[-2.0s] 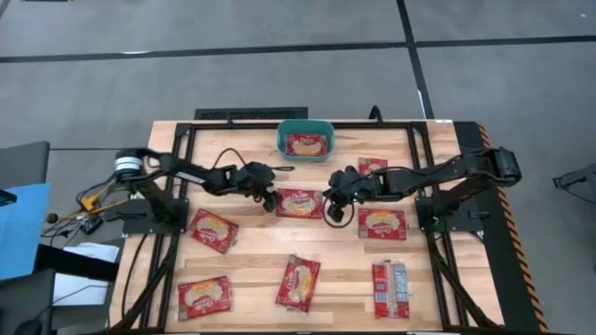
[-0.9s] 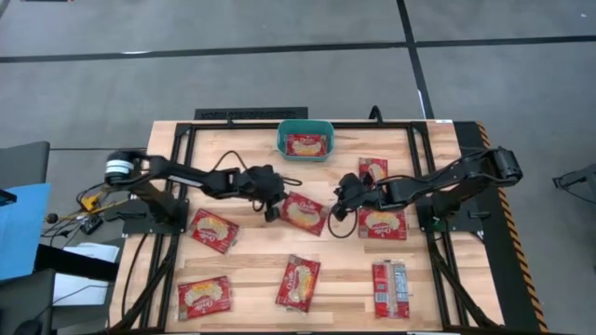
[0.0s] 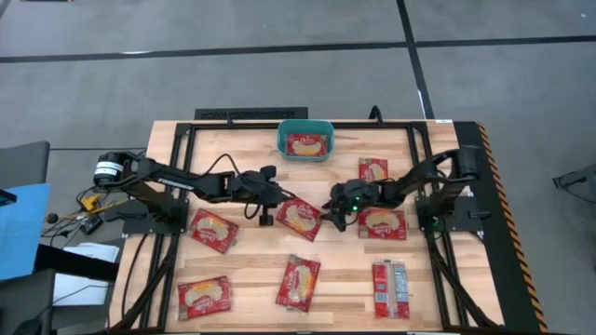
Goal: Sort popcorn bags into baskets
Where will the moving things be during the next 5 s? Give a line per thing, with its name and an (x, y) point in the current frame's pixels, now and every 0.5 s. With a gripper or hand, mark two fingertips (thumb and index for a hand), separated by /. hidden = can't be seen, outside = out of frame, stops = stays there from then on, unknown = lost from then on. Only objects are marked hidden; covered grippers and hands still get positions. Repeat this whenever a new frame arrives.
red popcorn bag: (301, 218) (298, 217) (305, 182) (308, 150) (309, 131) (308, 132) (307, 134) (307, 133) stops
hand on the right: outside outside outside outside (357, 328)/(354, 307) (356, 325)/(351, 302) (357, 325)/(351, 299) (359, 323)/(350, 292) (360, 323)/(353, 293) outside outside
robot's left gripper: (290, 198)/(290, 198) (289, 193)/(289, 193) (287, 167)/(287, 167) (275, 163)/(275, 163) (269, 165)/(269, 165) (269, 166)/(269, 166) (270, 166)/(270, 166) (269, 167)/(269, 167) (266, 169)/(266, 169) (232, 180)/(236, 186) (231, 211)/(236, 222)
robot's right gripper: (319, 219)/(322, 209) (313, 220)/(313, 217) (321, 184)/(321, 183) (323, 130)/(323, 130) (320, 124)/(320, 124) (320, 127)/(320, 126) (320, 130)/(319, 127) (318, 128)/(317, 117) (319, 122)/(318, 112) (312, 129)/(314, 122) (305, 179)/(305, 172)

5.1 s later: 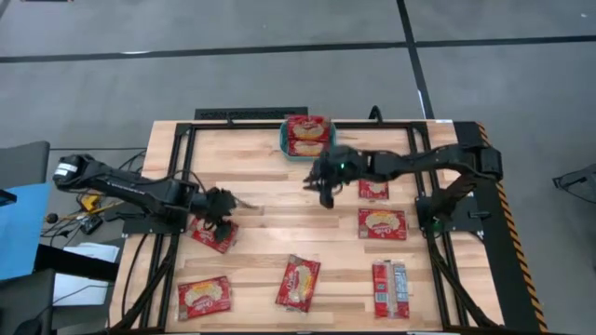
red popcorn bag: (213, 231) (213, 231) (220, 238) (243, 214) (260, 191) (268, 178) (274, 167) (283, 168) (296, 174) (303, 179) (304, 174)
robot's left gripper: (233, 216)/(237, 228) (231, 219)/(230, 233) (230, 236)/(230, 238) (257, 197)/(257, 197) (268, 165)/(268, 165) (267, 152)/(267, 152) (268, 153)/(268, 153) (266, 160)/(269, 164) (278, 163)/(282, 183) (299, 172)/(298, 185) (302, 169)/(302, 169)
robot's right gripper: (303, 189)/(304, 182) (300, 207)/(300, 199) (301, 205)/(301, 198) (301, 191)/(303, 185) (298, 196)/(303, 184) (286, 192)/(291, 179) (281, 178)/(285, 169) (286, 174)/(287, 173) (307, 178)/(307, 177) (306, 184)/(306, 183) (310, 178)/(311, 168)

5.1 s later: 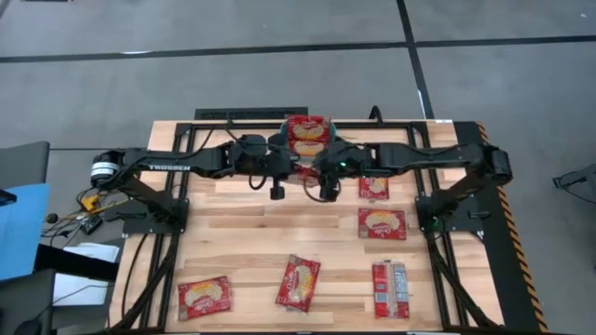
red popcorn bag: (304, 172) (308, 167) (308, 145) (310, 131) stops
hand on the left: outside outside outside (261, 333)/(262, 323) (262, 326)/(265, 310) (261, 325)/(262, 307) (260, 325)/(261, 306) (259, 324)/(259, 305) (257, 324)/(256, 304) outside outside
robot's left gripper: (303, 167)/(303, 168) (302, 157)/(302, 157) (298, 138)/(298, 138) (300, 120)/(301, 122) (301, 119)/(302, 121) (298, 120)/(299, 122) (297, 118)/(298, 121) (294, 114)/(297, 120) (291, 105)/(295, 113) (274, 168)/(275, 175) (233, 240)/(234, 251)
robot's right gripper: (310, 175)/(313, 163) (327, 172)/(330, 160) (333, 140)/(334, 139) (329, 127)/(329, 127) (326, 132)/(326, 132) (327, 133)/(327, 133) (327, 133)/(328, 132) (328, 132)/(330, 127) (327, 127)/(332, 118) (321, 143)/(325, 135) (316, 190)/(317, 180)

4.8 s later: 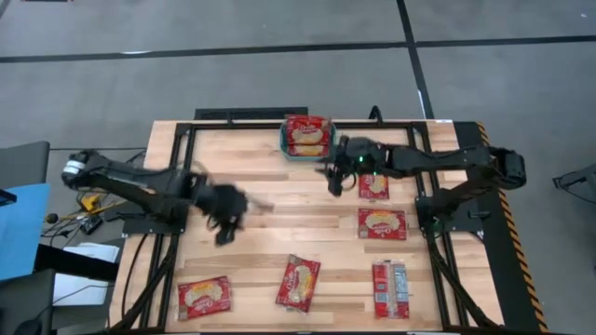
red popcorn bag: (204, 298) (203, 298) (206, 298) (223, 279) (244, 225) (246, 211) (248, 209) (253, 205) (262, 199) (273, 194) (278, 192)
robot's left gripper: (245, 221)/(245, 229) (218, 263)/(219, 280) (212, 274)/(213, 289) (230, 259)/(230, 259) (250, 205)/(250, 205) (254, 192)/(256, 196) (254, 179)/(257, 192) (256, 194)/(256, 197) (270, 177)/(270, 177) (278, 172)/(278, 172) (279, 171)/(279, 171)
robot's right gripper: (315, 171)/(317, 162) (317, 201)/(318, 191) (318, 211)/(319, 203) (320, 197)/(322, 191) (313, 208)/(316, 200) (305, 217)/(308, 208) (305, 220)/(308, 211) (305, 218)/(307, 209) (305, 212)/(309, 204) (284, 211)/(291, 201) (283, 207)/(285, 205)

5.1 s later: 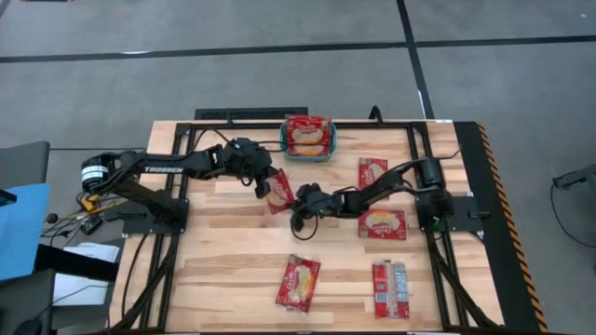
red popcorn bag: (278, 192) (287, 191) (296, 190) (302, 180) (304, 156) (306, 137) stops
robot's left gripper: (279, 171)/(279, 171) (281, 168)/(282, 169) (288, 161)/(288, 178) (290, 168)/(290, 179) (292, 143)/(292, 143) (298, 127)/(298, 127) (301, 130)/(301, 130) (298, 128)/(298, 128) (297, 126)/(298, 128) (296, 127)/(298, 130) (293, 123)/(297, 131)
robot's right gripper: (286, 206)/(286, 205) (312, 189)/(312, 188) (322, 191)/(322, 191) (317, 189)/(317, 188) (319, 165)/(323, 155) (325, 155)/(333, 140) (328, 151)/(336, 137) (323, 150)/(331, 137) (317, 152)/(324, 139) (306, 151)/(310, 141) (309, 146)/(311, 142)

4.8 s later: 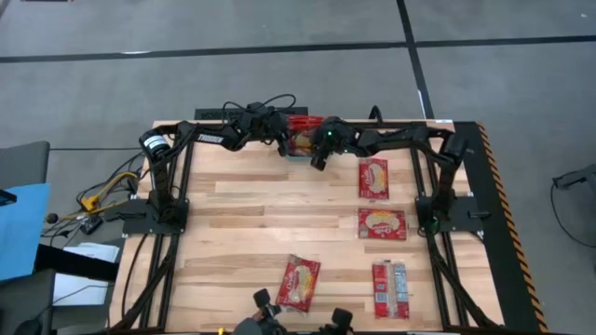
red popcorn bag: (373, 179) (373, 179) (373, 179) (373, 179) (373, 178) (369, 177) (363, 174) (347, 163) (337, 191) (335, 203) (325, 211)
robot's left gripper: (296, 126)/(298, 131) (293, 117)/(299, 129) (287, 119)/(292, 134) (290, 158)/(292, 172) (291, 173)/(294, 186) (291, 179)/(294, 192) (290, 178)/(293, 191) (300, 182)/(302, 195) (297, 197)/(299, 209) stops
robot's right gripper: (308, 148)/(311, 143) (310, 146)/(312, 143) (314, 151)/(316, 147) (346, 164)/(350, 161) (362, 183)/(374, 178) (359, 188)/(371, 183) (361, 188)/(361, 187) (347, 168)/(347, 168) (332, 191)/(334, 191) (338, 191)/(346, 184) (340, 216)/(344, 212)

